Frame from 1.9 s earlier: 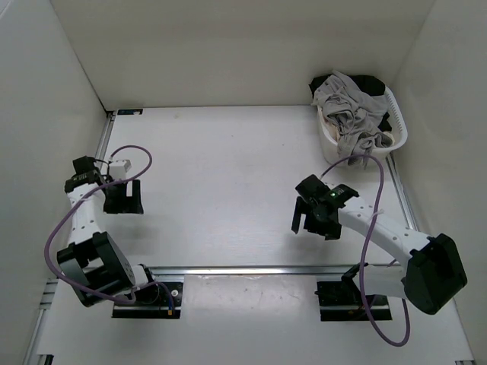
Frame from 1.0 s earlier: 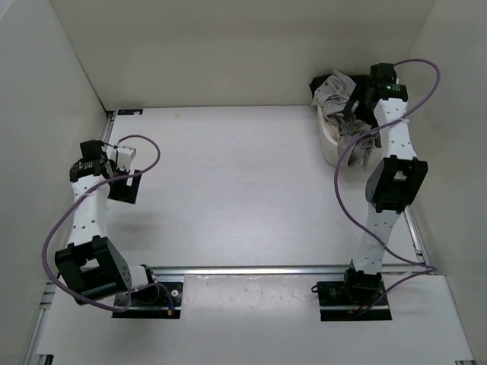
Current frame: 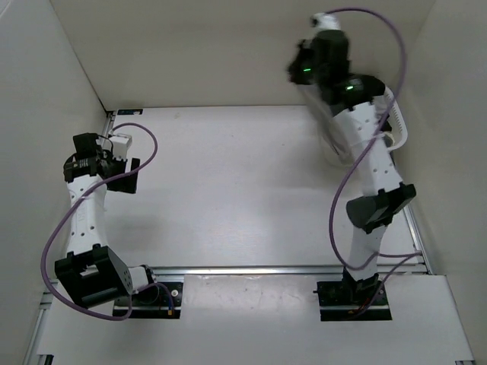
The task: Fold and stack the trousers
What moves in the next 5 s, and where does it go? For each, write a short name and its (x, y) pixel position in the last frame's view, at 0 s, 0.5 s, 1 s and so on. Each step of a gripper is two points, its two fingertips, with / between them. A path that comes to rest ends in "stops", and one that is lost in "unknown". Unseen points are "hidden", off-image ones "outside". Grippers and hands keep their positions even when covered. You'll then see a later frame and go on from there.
grey trousers: (336, 114) (193, 175) (179, 181) (180, 180) (180, 180) (180, 180) (195, 185) (232, 201) (236, 201) stops
robot's left gripper: (110, 183)/(135, 187) (107, 172)/(133, 176) (141, 173)/(160, 179) (117, 203)/(134, 201) (107, 211)/(124, 206) (100, 204)/(118, 200) (100, 205)/(118, 201) (155, 181)/(170, 195) (204, 186)/(208, 206) (192, 215)/(201, 234) (192, 210)/(204, 225)
robot's right gripper: (287, 69)/(287, 69) (207, 137)/(207, 137) (221, 170)/(245, 159) (174, 226)/(187, 207) (157, 223)/(164, 213) (157, 233)/(166, 220) (197, 231)/(197, 231) (271, 214)/(295, 202) (290, 213)/(316, 212) (294, 214)/(320, 214) (295, 214)/(321, 216)

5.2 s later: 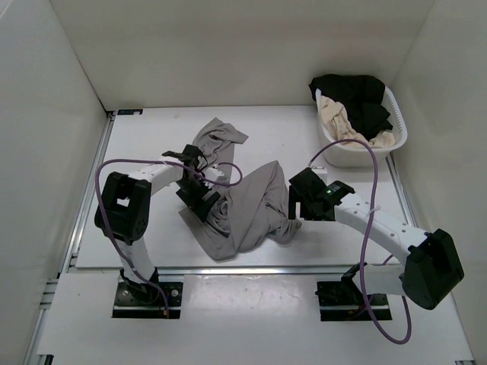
grey trousers: (237, 198) (237, 198) (237, 198) (237, 198) (237, 198) (237, 198) (237, 193) (236, 143) (236, 163) (251, 184) (249, 174)
robot's left gripper: (193, 210)/(205, 223) (193, 91)/(213, 116) (178, 110)/(198, 145) (192, 132)/(202, 166) (196, 170)/(203, 190) (183, 209)/(194, 221) (192, 208)/(192, 208) (108, 114)/(108, 114) (84, 172)/(84, 172) (83, 179)/(83, 179) (80, 169)/(80, 169)
robot's right gripper: (296, 215)/(322, 216) (297, 203)/(325, 202) (302, 195)/(331, 193) (305, 199)/(334, 197) (297, 207)/(324, 207) (291, 229)/(316, 231) (293, 226)/(293, 226) (325, 112)/(325, 112) (356, 190)/(356, 190) (371, 210)/(371, 210) (374, 184)/(374, 184)

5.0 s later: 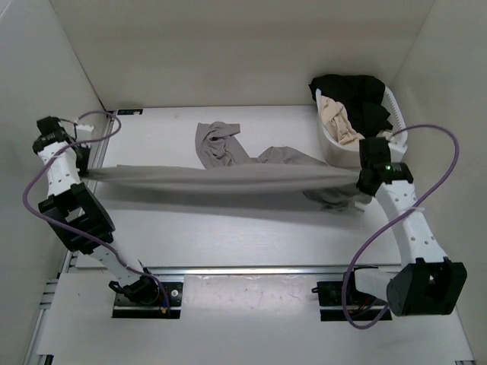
grey trousers: (249, 173) (248, 197) (248, 198) (248, 196) (249, 188) (260, 187) (266, 188) (266, 188) (266, 188) (259, 182) (235, 168)
robot's left gripper: (83, 175)/(83, 175) (89, 214)/(100, 216) (100, 191)/(110, 192) (120, 179)/(128, 180) (108, 183)/(108, 183) (102, 189)/(106, 189) (109, 229)/(115, 232) (104, 217)/(109, 220) (105, 215)/(112, 218) (105, 204)/(105, 204) (85, 181)/(85, 181)
robot's right gripper: (373, 190)/(373, 190) (360, 216)/(381, 230) (356, 223)/(370, 238) (357, 233)/(359, 236) (374, 202)/(374, 202) (361, 225)/(361, 225) (359, 223)/(359, 223) (359, 223)/(359, 223) (358, 223)/(358, 223) (364, 204)/(364, 204) (386, 173)/(386, 173)

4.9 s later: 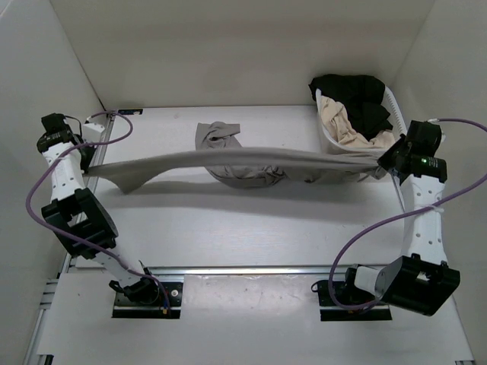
grey trousers: (233, 161) (241, 194) (245, 203) (247, 205) (247, 205) (248, 204) (253, 200) (259, 198) stops
robot's left gripper: (83, 171)/(83, 171) (89, 200)/(89, 200) (100, 226)/(100, 226) (89, 188)/(94, 189) (81, 213)/(103, 214) (104, 226)/(112, 226) (97, 202)/(100, 203) (120, 190)/(135, 193) (118, 225)/(123, 225) (111, 212)/(124, 212) (115, 209)/(115, 209)
robot's right gripper: (383, 162)/(383, 162) (372, 208)/(372, 208) (370, 229)/(378, 241) (364, 231)/(373, 243) (362, 228)/(373, 243) (353, 232)/(365, 249) (350, 247)/(350, 247) (351, 239)/(351, 239) (352, 241)/(352, 241) stops

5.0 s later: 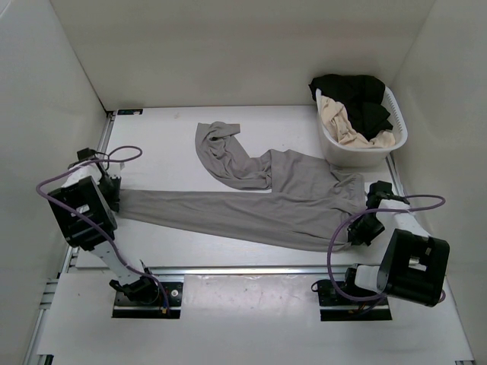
grey trousers: (259, 198) (241, 171) (238, 200) (240, 198) (240, 198) (240, 198) (242, 192) (247, 205) (246, 208) stops
robot's left gripper: (117, 210)/(117, 210) (87, 167)/(87, 167) (97, 236)/(97, 237) (87, 208)/(96, 210) (93, 238)/(108, 240) (96, 234)/(107, 235) (79, 224)/(79, 224) (87, 248)/(87, 248) (75, 249)/(88, 254) (72, 223)/(86, 226) (87, 228)/(99, 229)
robot's right gripper: (351, 244)/(351, 244) (365, 171)/(365, 171) (355, 217)/(355, 217) (354, 221)/(354, 221) (354, 223)/(354, 223) (354, 223)/(354, 223) (356, 222)/(356, 222) (359, 244)/(359, 244) (358, 242)/(369, 260) (362, 227)/(371, 239) (348, 243)/(360, 256)

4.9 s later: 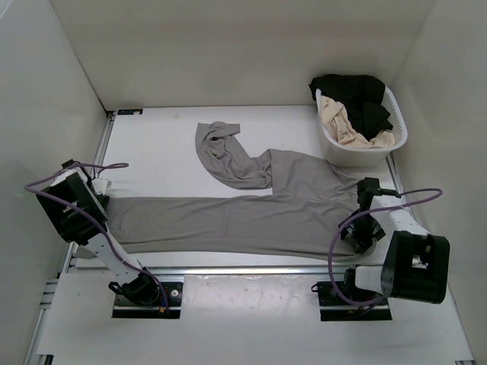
grey trousers: (243, 209) (244, 211) (244, 211) (244, 211) (239, 212) (233, 211) (232, 211) (232, 211) (232, 209) (227, 219) (225, 223)
robot's left gripper: (87, 228)/(99, 229) (80, 207)/(98, 208) (180, 125)/(195, 134) (200, 149)/(202, 150) (162, 183)/(164, 183) (131, 157)/(144, 160) (138, 151)/(155, 153) (151, 154)/(151, 154) (133, 144)/(133, 144) (100, 163)/(100, 163) (95, 197)/(95, 197)
robot's right gripper: (345, 239)/(358, 252) (360, 235)/(377, 255) (374, 190)/(396, 209) (363, 194)/(387, 210) (352, 197)/(374, 212) (349, 177)/(368, 193) (355, 175)/(372, 192) (355, 189)/(365, 199) (371, 189)/(371, 189) (372, 204)/(372, 204) (365, 220)/(365, 220)

